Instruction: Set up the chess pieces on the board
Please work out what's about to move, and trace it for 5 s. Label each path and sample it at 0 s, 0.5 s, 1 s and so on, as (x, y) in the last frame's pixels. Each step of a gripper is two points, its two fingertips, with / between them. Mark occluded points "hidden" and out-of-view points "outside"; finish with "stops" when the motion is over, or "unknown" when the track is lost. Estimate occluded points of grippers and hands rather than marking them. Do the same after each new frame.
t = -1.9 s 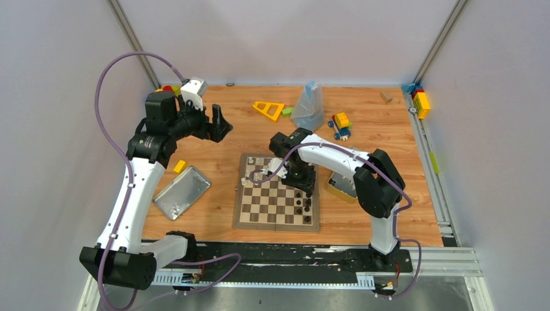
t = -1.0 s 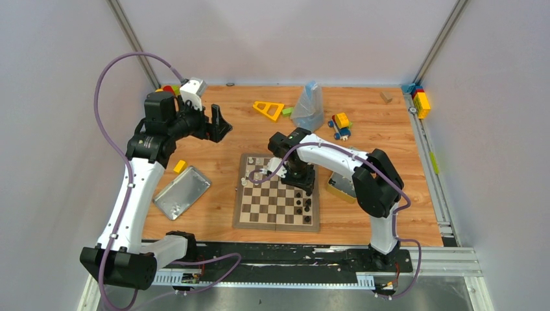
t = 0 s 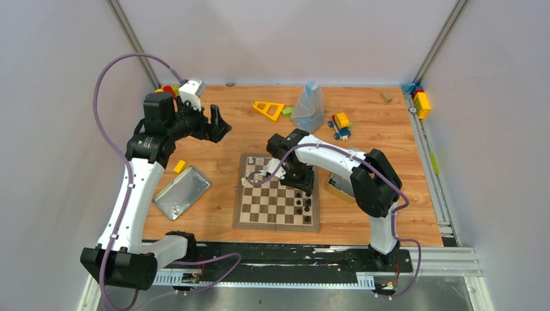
robot's right gripper: (311, 193)/(311, 190) (309, 192)/(310, 189) (309, 192)/(310, 188) (309, 192)/(310, 189) (308, 193)/(309, 190) (307, 193)/(308, 187) (320, 166)/(325, 160) (353, 157)/(359, 155) (346, 158)/(350, 157) (341, 154)/(349, 152) (335, 159)/(341, 158)

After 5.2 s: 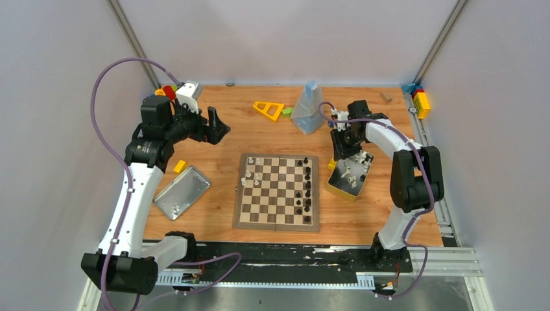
robot's right gripper: (335, 159)/(341, 158) (334, 163)/(336, 162) (336, 172)/(342, 170) (353, 166)/(357, 164) (360, 170)/(365, 168) (360, 172)/(365, 170) (361, 173)/(365, 171) (362, 173)/(365, 171) (362, 174)/(363, 173) (352, 162)/(353, 161) (308, 154)/(309, 153)

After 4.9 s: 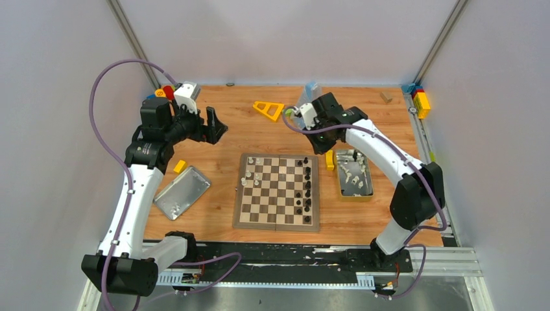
robot's right gripper: (317, 152)/(318, 151) (299, 166)/(300, 165) (299, 168)/(300, 167) (298, 168)/(299, 167) (299, 169)/(300, 168) (298, 171)/(300, 168) (297, 172)/(301, 166) (333, 145)/(342, 140) (353, 159)/(359, 157) stops

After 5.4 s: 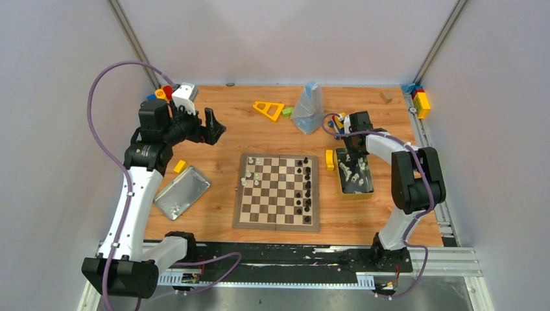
black chess pawn: hidden hidden hidden (294, 156) (281, 152) (280, 150) (282, 143) (284, 135) (284, 131) stops
robot's left gripper: (202, 121)/(224, 127) (202, 120)/(224, 127) (213, 120)/(232, 129) (251, 137)/(259, 141) (274, 144)/(278, 144) (279, 149)/(281, 149) (281, 149)/(281, 149) (282, 137)/(283, 136) (283, 127)/(283, 127) stops
robot's right gripper: (354, 157)/(357, 156) (356, 156)/(357, 156) (343, 160)/(344, 160) (293, 154)/(294, 153) (282, 154)/(283, 154) (281, 153)/(281, 152) (281, 153)/(282, 150) (293, 125)/(299, 118) (289, 127)/(292, 125) (288, 128)/(289, 126) (286, 128)/(287, 128)

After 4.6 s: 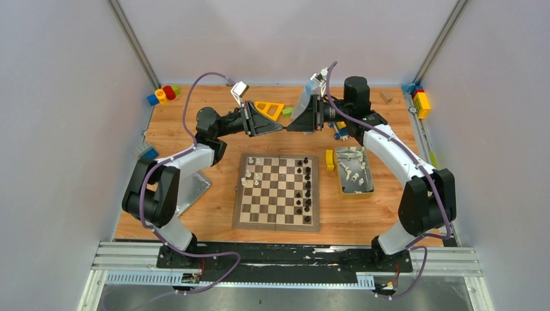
black chess pawn: (284, 128) (284, 129) (284, 130) hidden hidden hidden hidden hidden hidden (299, 178) (299, 178)
robot's left gripper: (283, 126)/(283, 126) (284, 127)/(284, 127) (285, 128)/(285, 128) (280, 132)/(282, 135) (243, 116)/(256, 124) (224, 129)/(242, 138) (220, 130)/(239, 140) stops
robot's right gripper: (287, 128)/(288, 127) (285, 129)/(286, 129) (285, 129)/(286, 129) (291, 136)/(291, 136) (293, 164)/(294, 162) (296, 177)/(297, 175) stops

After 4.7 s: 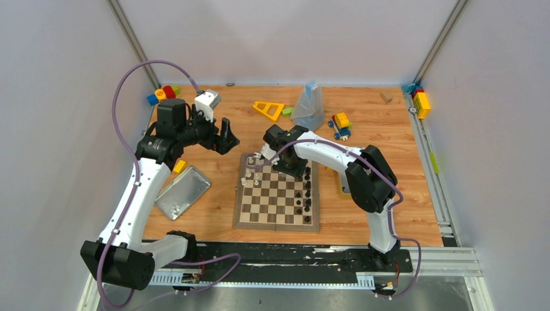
yellow tin of chess pieces: (354, 173) (354, 173) (354, 173) (354, 173) (354, 173) (355, 176) (357, 179) (359, 179) (366, 182) (367, 179) (367, 176)
robot's right gripper: (300, 178)/(301, 175) (299, 178)/(300, 176) (297, 178)/(299, 175) (294, 175)/(297, 170) (338, 144)/(344, 140) (357, 191)/(359, 189) (347, 186)/(350, 185) (348, 163)/(351, 162) (379, 177)/(382, 177) (377, 193)/(383, 192) (350, 194)/(355, 192)

